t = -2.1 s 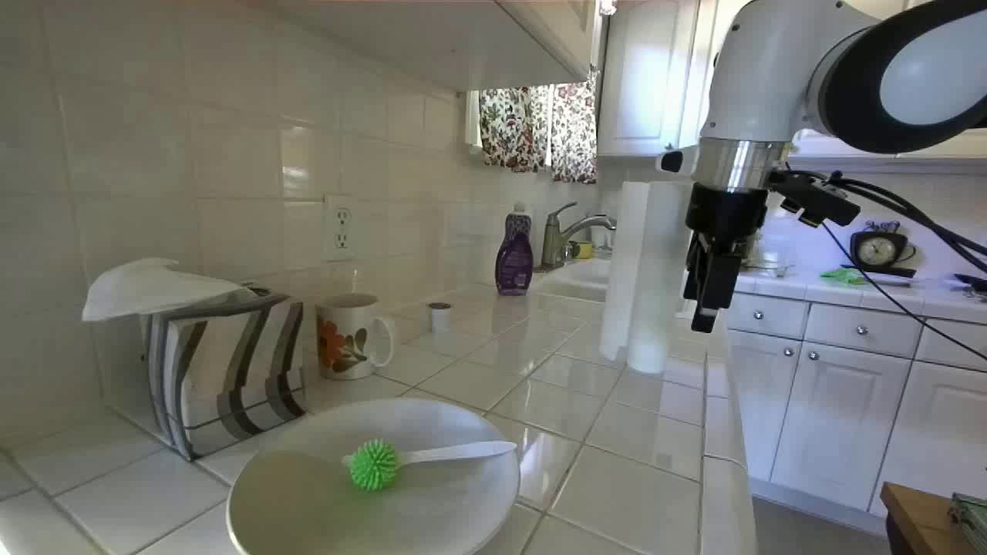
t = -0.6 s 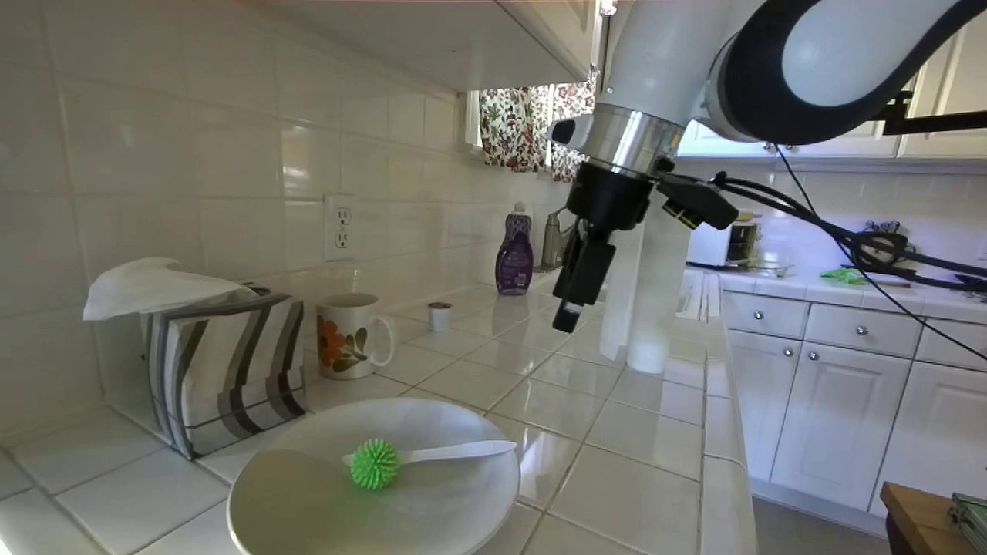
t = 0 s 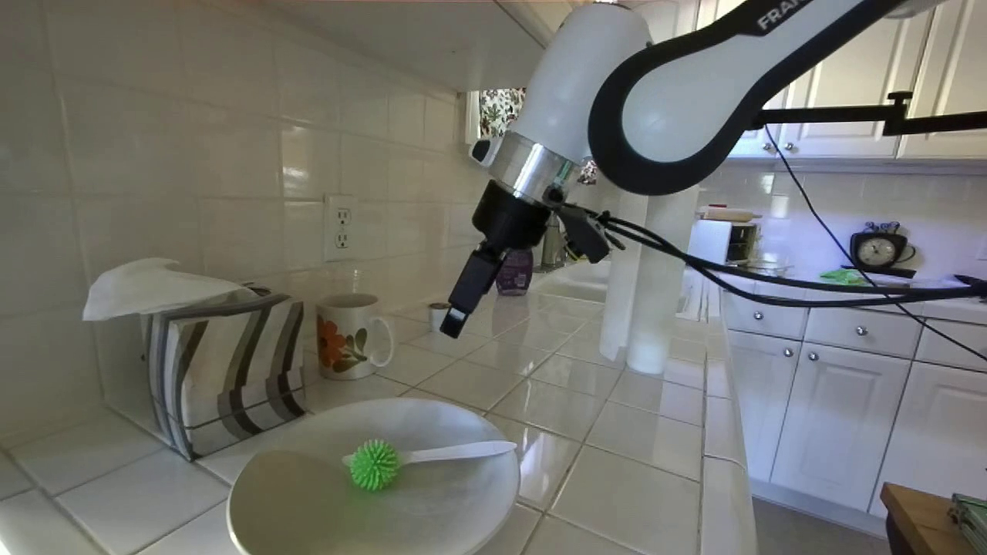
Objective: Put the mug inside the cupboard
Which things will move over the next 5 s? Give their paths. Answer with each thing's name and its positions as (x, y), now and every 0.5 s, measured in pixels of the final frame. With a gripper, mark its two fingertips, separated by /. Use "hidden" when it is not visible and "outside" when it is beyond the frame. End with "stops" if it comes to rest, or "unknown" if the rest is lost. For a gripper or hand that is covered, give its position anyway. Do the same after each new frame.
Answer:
white floral mug: (352, 336) (352, 336) (352, 336) (352, 336) (352, 336) (342, 336) (334, 336) (335, 331) (348, 314) (402, 302) (445, 287)
gripper: (469, 307)/(451, 333) (454, 317)/(434, 345) (441, 312)/(418, 338) (412, 308)/(383, 332) (398, 318)/(364, 337) (376, 324)/(360, 332) (370, 326)/(361, 331) (365, 323)/(357, 328) (385, 305)/(376, 309) (440, 291)/(434, 294) (491, 277)/(488, 279)

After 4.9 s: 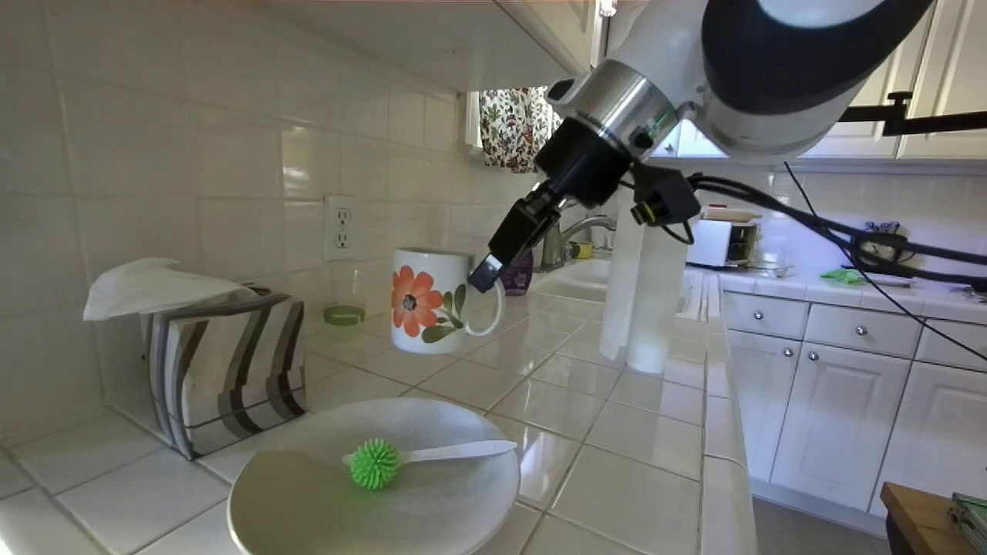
white floral mug: (438, 301) (489, 195) (541, 90) (575, 20) hidden hidden hidden hidden hidden hidden hidden
gripper: (482, 284)/(478, 286) (567, 206)/(568, 206) (628, 98)/(634, 94) outside outside outside outside outside outside outside outside

